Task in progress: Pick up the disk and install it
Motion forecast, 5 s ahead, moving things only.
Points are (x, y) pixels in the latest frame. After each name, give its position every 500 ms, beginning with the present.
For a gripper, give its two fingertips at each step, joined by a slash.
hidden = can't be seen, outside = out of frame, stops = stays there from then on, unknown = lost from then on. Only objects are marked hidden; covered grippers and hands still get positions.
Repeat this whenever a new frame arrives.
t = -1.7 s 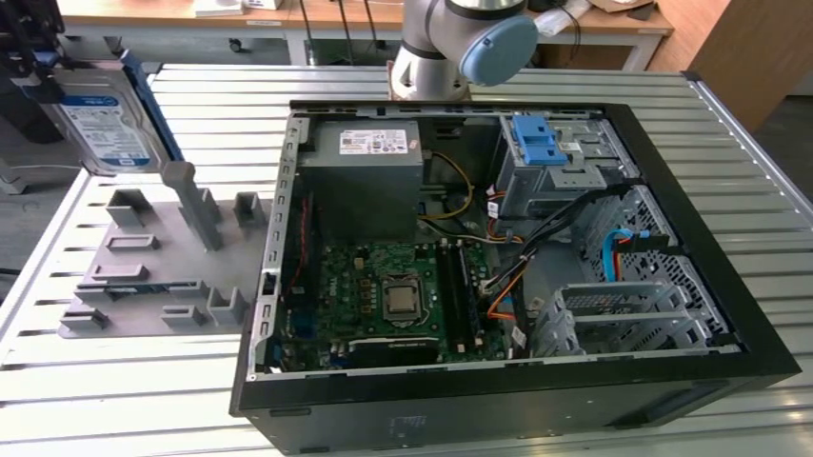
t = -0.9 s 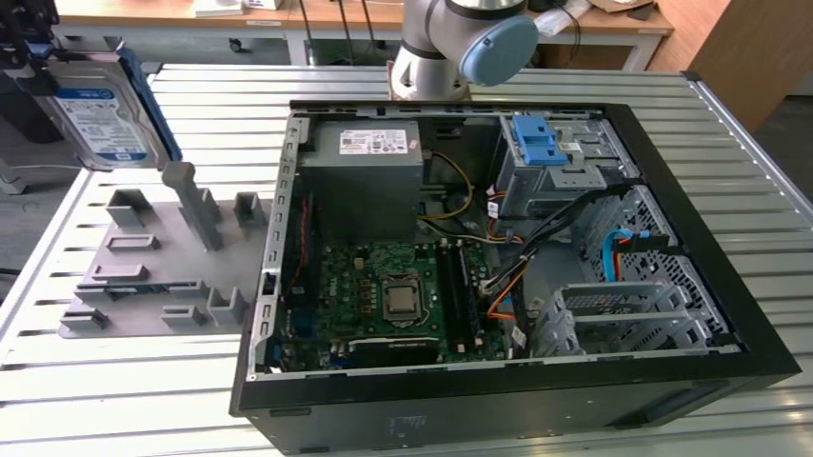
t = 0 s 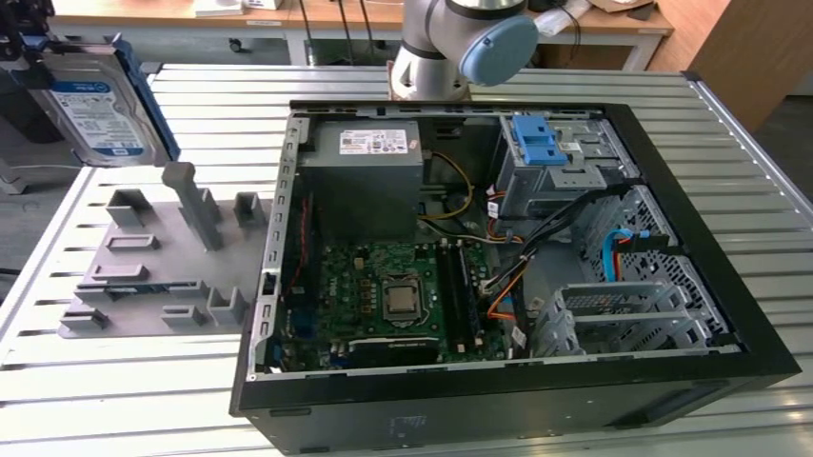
hard disk in blue caddy: (104, 107) (102, 103) (100, 100) (98, 98) (97, 94) (95, 91) (93, 88) (91, 84) (88, 80) (86, 76) (84, 73)
gripper: (58, 78)/(46, 93) (56, 75)/(43, 90) (53, 71)/(41, 87) (51, 68)/(38, 83) (49, 64)/(36, 80) (46, 61)/(33, 76) (44, 57)/(31, 72) (41, 53)/(28, 69) (38, 49)/(25, 64) (35, 45)/(21, 60) (32, 40)/(18, 56)

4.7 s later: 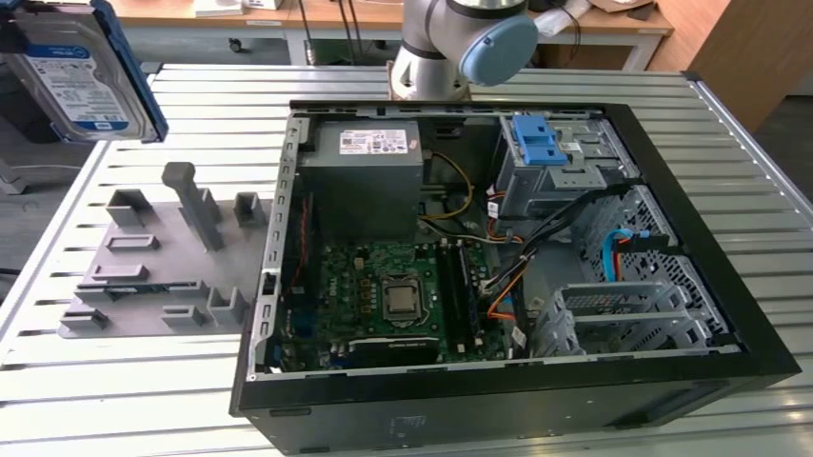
hard disk in blue caddy: (85, 75) (83, 72) (81, 69) (79, 65) (77, 60) (74, 56) (71, 51) (67, 45) (64, 39) stops
gripper: (34, 43)/(20, 58) (31, 39)/(17, 54) (28, 34)/(14, 49) (25, 29)/(10, 44) (21, 24)/(6, 39) (18, 19)/(2, 34) (14, 13)/outside (9, 6)/outside outside stops

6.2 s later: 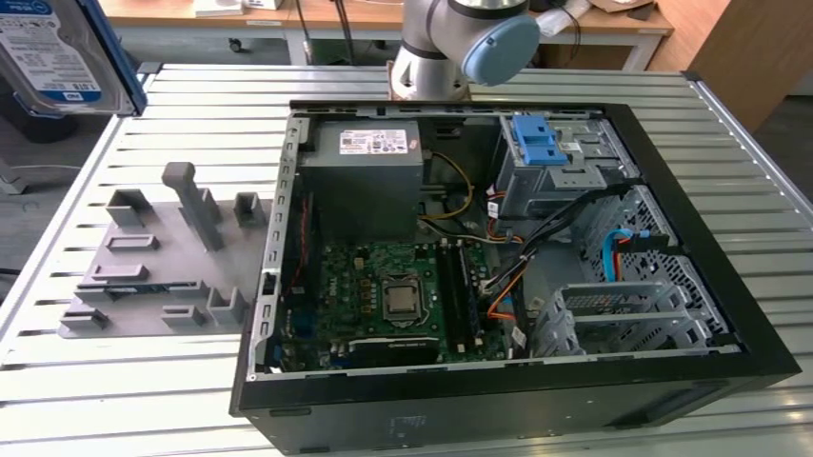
hard disk in blue caddy: (55, 41) (50, 34) (44, 28) (47, 30) (49, 32) (51, 34) (55, 36) (65, 36) (74, 36) (80, 38) (84, 42)
gripper: outside outside outside outside outside outside outside outside outside outside/(4, 9) outside/(9, 12)

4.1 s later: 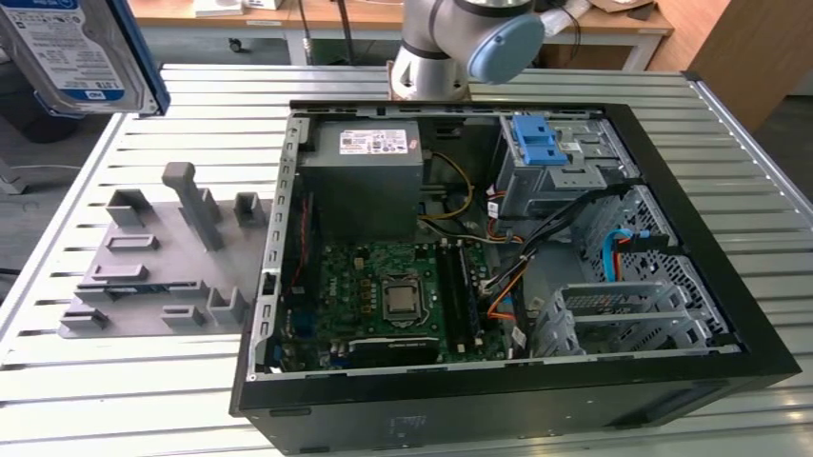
hard disk in blue caddy: (76, 36) (81, 39) (85, 42) (91, 46) (99, 50) (106, 54) (114, 58) (122, 62) (138, 65) (153, 67) (169, 70)
gripper: outside outside/(5, 9) outside/(9, 13) (24, 2)/(7, 18) (23, 8)/(6, 25) (30, 11)/(12, 29) (46, 14)/(28, 31) (61, 16)/(45, 34) (78, 18)/(62, 36) (95, 20)/(81, 38) (114, 21)/(100, 40)

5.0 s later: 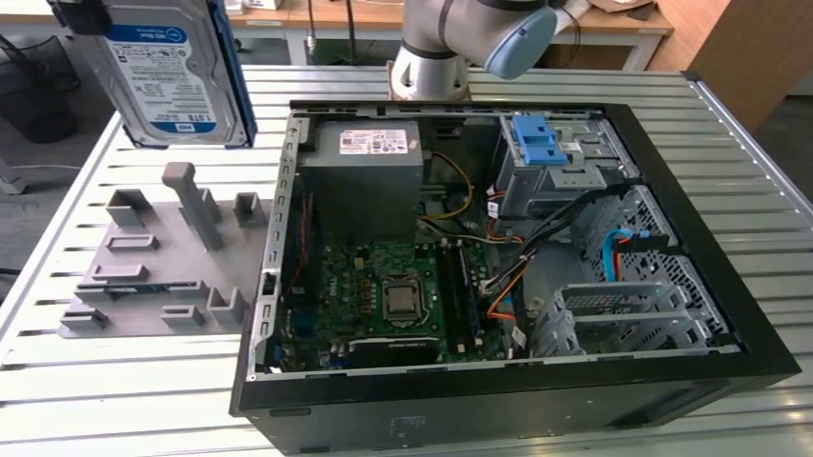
hard disk in blue caddy: (169, 70) (187, 72) (204, 73) (221, 75) (238, 77) (254, 79) (271, 81) (289, 82) (306, 83) (326, 85) (345, 87)
gripper: (114, 21)/(100, 40) (133, 23)/(120, 41) (151, 25)/(140, 43) (169, 26)/(158, 45) (187, 28)/(177, 47) (205, 30)/(196, 49) (223, 31)/(215, 50) (242, 33)/(236, 52) (262, 35)/(256, 54) (281, 36)/(276, 55) (300, 38)/(296, 57)

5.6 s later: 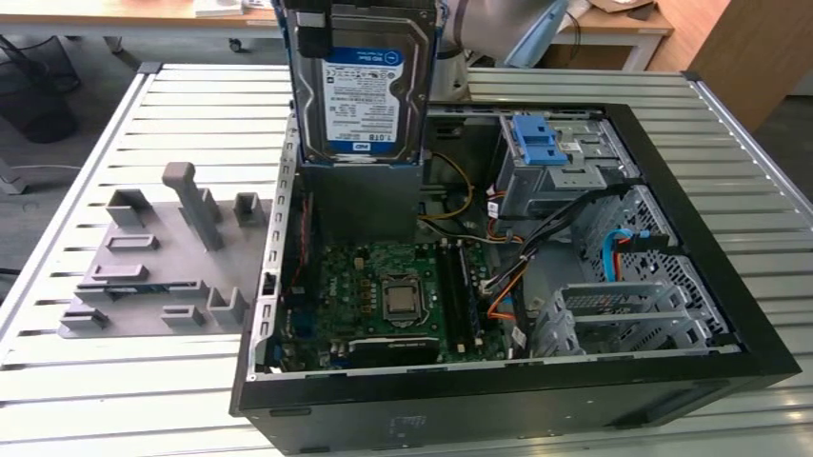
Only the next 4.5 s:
hard disk in blue caddy: (363, 88) (383, 89) (403, 91) (422, 91) (439, 93) (453, 94) stops
gripper: (322, 39)/(319, 59) (341, 41)/(339, 60) (358, 42)/(358, 62) (379, 44)/(379, 63) (397, 44)/(398, 64) (412, 45)/(415, 64) stops

